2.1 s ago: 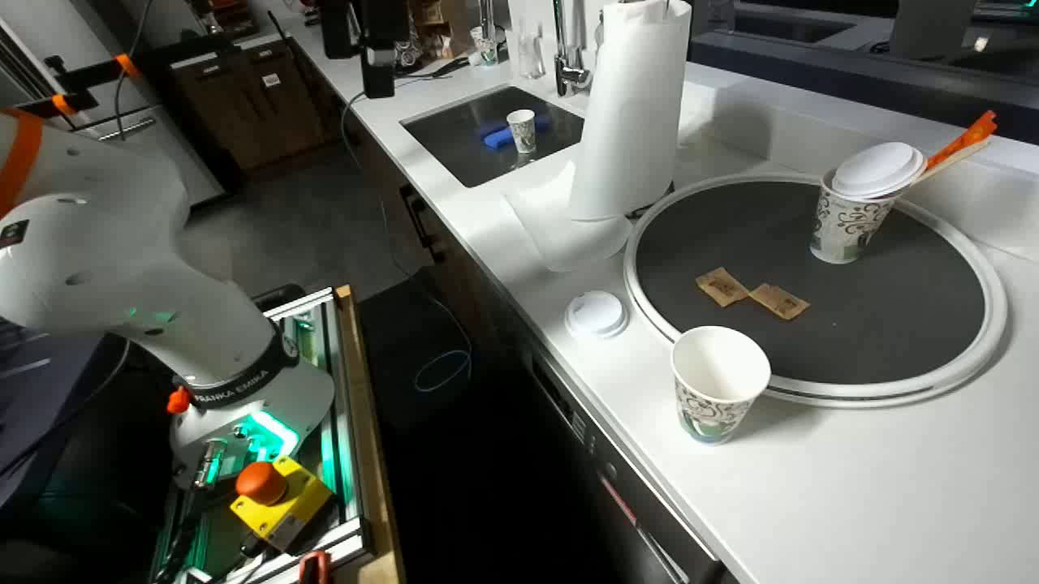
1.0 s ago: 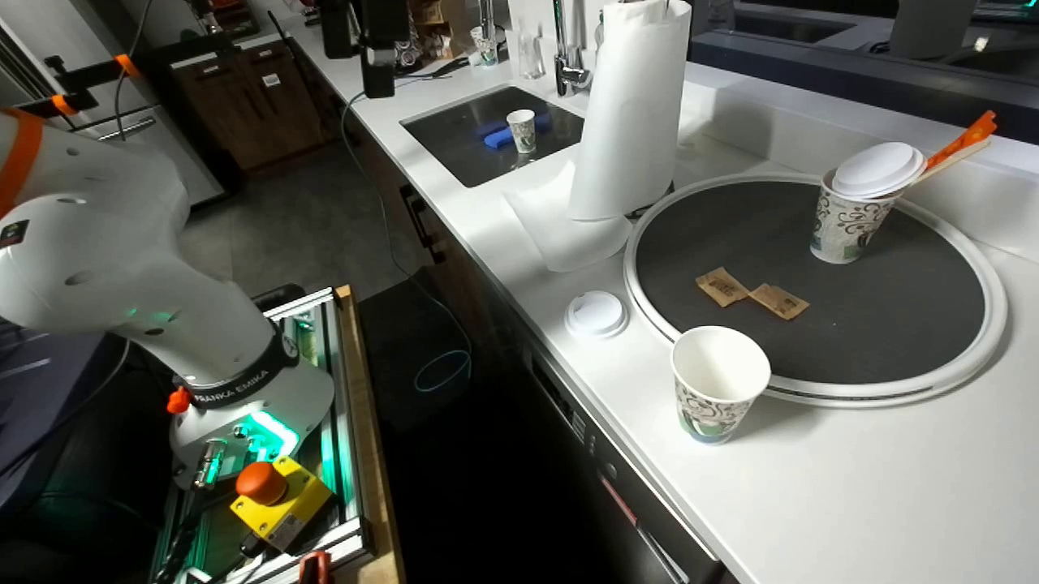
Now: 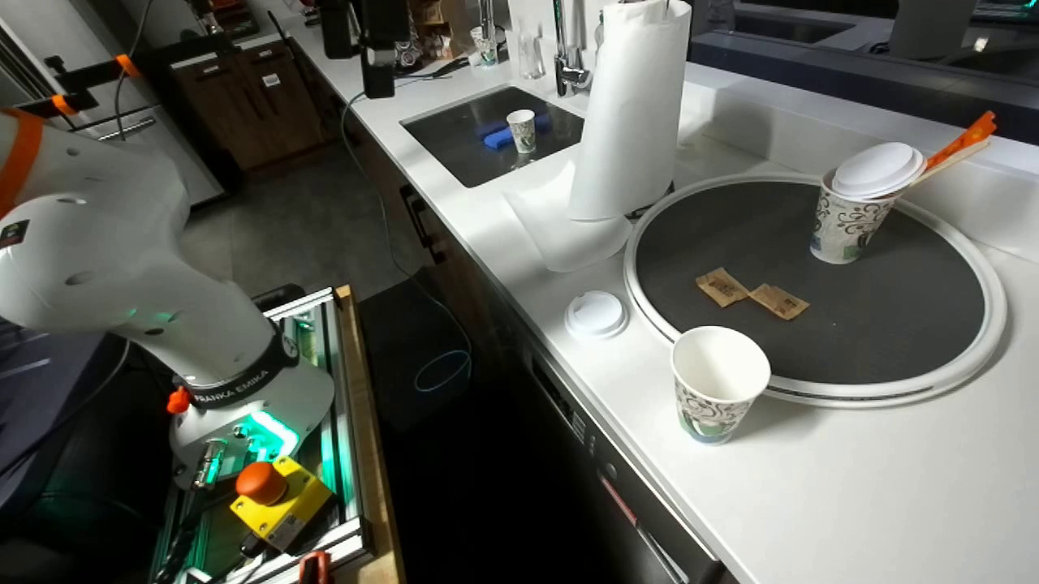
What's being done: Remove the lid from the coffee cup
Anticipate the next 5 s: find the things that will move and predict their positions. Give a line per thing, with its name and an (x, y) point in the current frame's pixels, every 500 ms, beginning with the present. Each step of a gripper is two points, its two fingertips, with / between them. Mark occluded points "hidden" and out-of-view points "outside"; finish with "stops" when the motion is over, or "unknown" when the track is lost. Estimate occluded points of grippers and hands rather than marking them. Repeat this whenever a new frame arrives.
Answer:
gripper: (379, 98)/(341, 62) (379, 98)/(341, 62) (379, 98)/(341, 62) (379, 98)/(341, 62) (381, 98)/(344, 61) (485, 73)/(468, 43) (562, 68)/(545, 50) (666, 34)/(661, 21) (828, 70)/(814, 65) (851, 62)/(834, 59) (874, 99)/(866, 77)

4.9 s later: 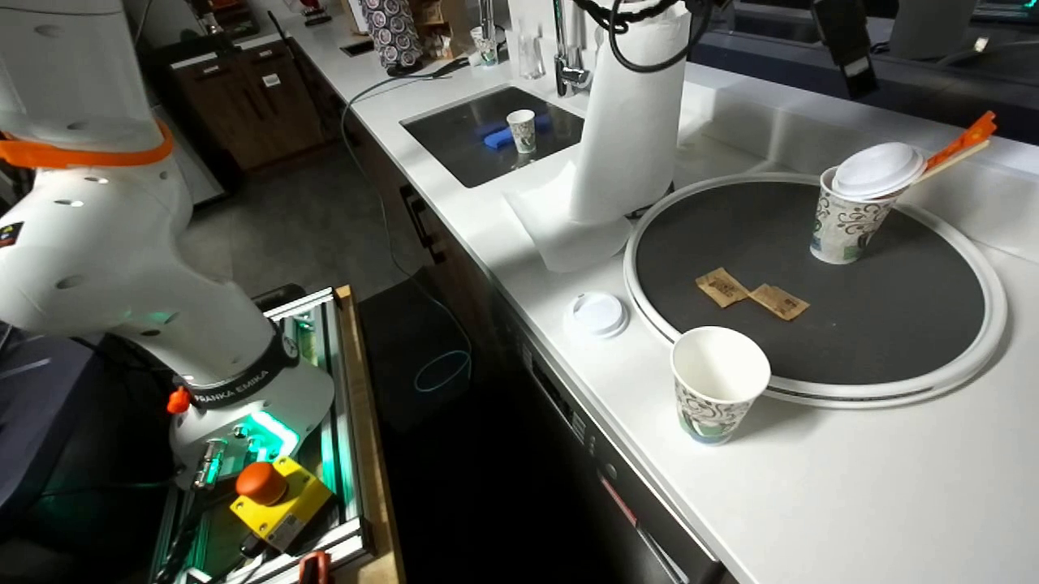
white plastic cup lid: (878, 170) (878, 170) (878, 170) (878, 170) (878, 170) (878, 170) (878, 170) (880, 168) (887, 160) (896, 121) (791, 144)
gripper: (872, 93)/(861, 73) (895, 105)/(888, 81) (853, 126)/(850, 99) (851, 148)/(851, 117) (880, 134)/(876, 100) (876, 140)/(871, 107) (874, 154)/(870, 127) (872, 154)/(870, 141) (881, 143)/(880, 141) (892, 103)/(891, 101) (792, 115)/(791, 113)

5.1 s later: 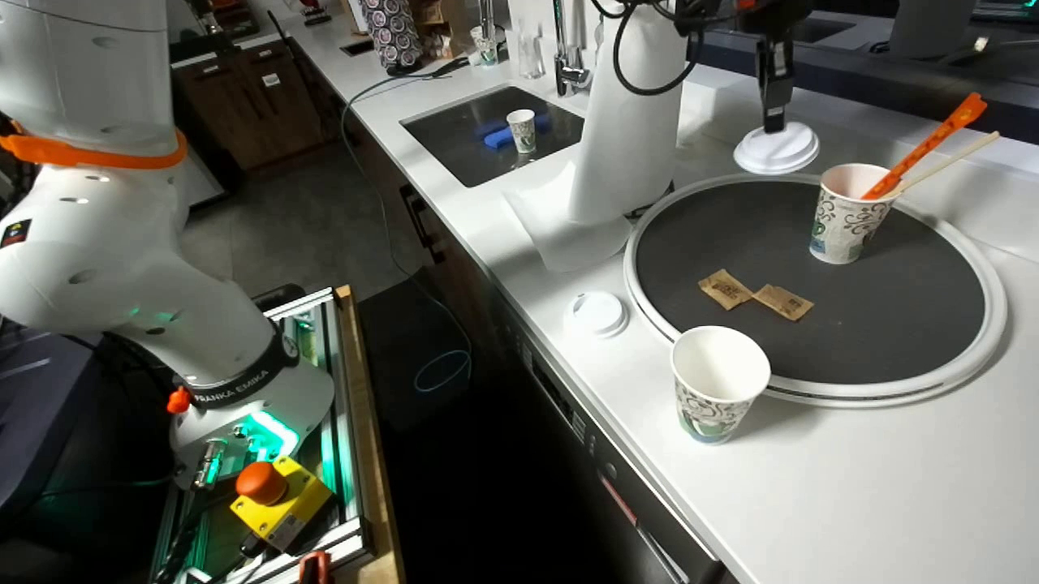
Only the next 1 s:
white plastic cup lid: (776, 148) (711, 231) (705, 245)
gripper: (778, 130)/(778, 128) (713, 221)/(714, 219) (725, 217)/(735, 206)

